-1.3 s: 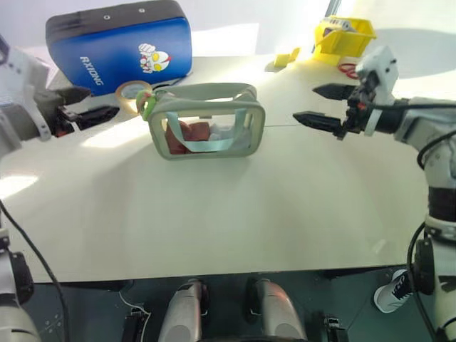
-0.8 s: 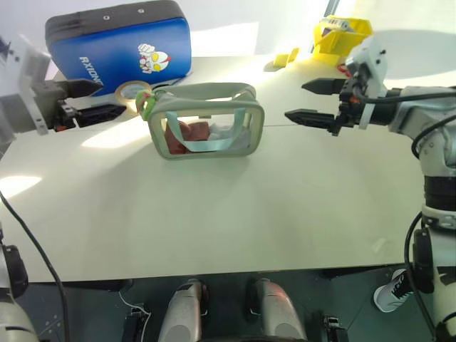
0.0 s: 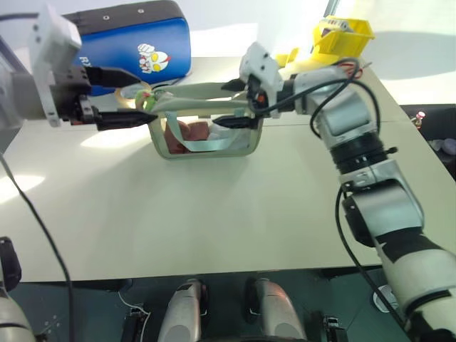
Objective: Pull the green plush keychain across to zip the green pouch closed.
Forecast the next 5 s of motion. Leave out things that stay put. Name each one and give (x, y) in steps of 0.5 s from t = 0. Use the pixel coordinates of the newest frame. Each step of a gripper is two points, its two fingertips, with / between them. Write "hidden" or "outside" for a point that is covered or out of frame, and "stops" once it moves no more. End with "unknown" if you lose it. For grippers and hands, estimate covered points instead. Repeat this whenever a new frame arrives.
green pouch with clear window: (207, 120) (204, 132) (200, 145) (204, 142) (204, 150) (204, 157) stops
green plush keychain: (146, 104) (141, 121) (136, 143) (146, 116) (145, 121) (142, 135) (142, 137) (142, 136) (141, 136) (152, 131) (163, 132)
left gripper: (141, 81)/(158, 117) (136, 88)/(154, 123) (128, 92)/(149, 127) (132, 91)/(152, 125) (136, 97)/(155, 131) (130, 109)/(147, 142) (122, 117)/(138, 148) (127, 119)/(139, 142) (132, 121)/(140, 135) (148, 121)/(151, 126) (156, 109)/(165, 128)
right gripper: (221, 88)/(212, 120) (222, 116)/(215, 139) (227, 139)/(219, 151) (226, 135)/(217, 145) (224, 143)/(215, 153) (228, 145)/(220, 166) (236, 133)/(231, 169) (246, 140)/(241, 167) (256, 148)/(251, 164) stops

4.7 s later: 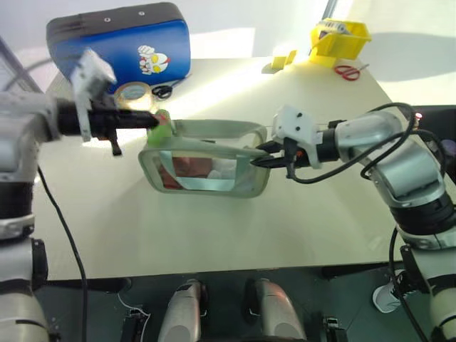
green pouch with clear window: (204, 157) (204, 157) (206, 157) (206, 158) (207, 155) (211, 153) (211, 153) (214, 154) (215, 154) (214, 154) (211, 154)
green plush keychain: (160, 128) (166, 135) (153, 130) (162, 130) (162, 128) (165, 128) (164, 122) (240, 118) (283, 131) (279, 151) (274, 167)
left gripper: (156, 117)/(159, 123) (157, 103)/(169, 131) (135, 133)/(147, 158) (151, 149)/(157, 158) (152, 148)/(158, 155) (157, 148)/(163, 155) (157, 148)/(163, 155) (160, 148)/(166, 155) (160, 146)/(168, 157) (158, 142)/(169, 162) (155, 136)/(167, 165)
right gripper: (255, 148)/(250, 162) (254, 148)/(249, 163) (254, 146)/(250, 162) (254, 147)/(249, 162) (249, 127)/(248, 159) (174, 100)/(172, 147) (172, 117)/(168, 133) (245, 114)/(241, 122) (295, 117)/(287, 128) (309, 120)/(294, 138) (321, 113)/(304, 141)

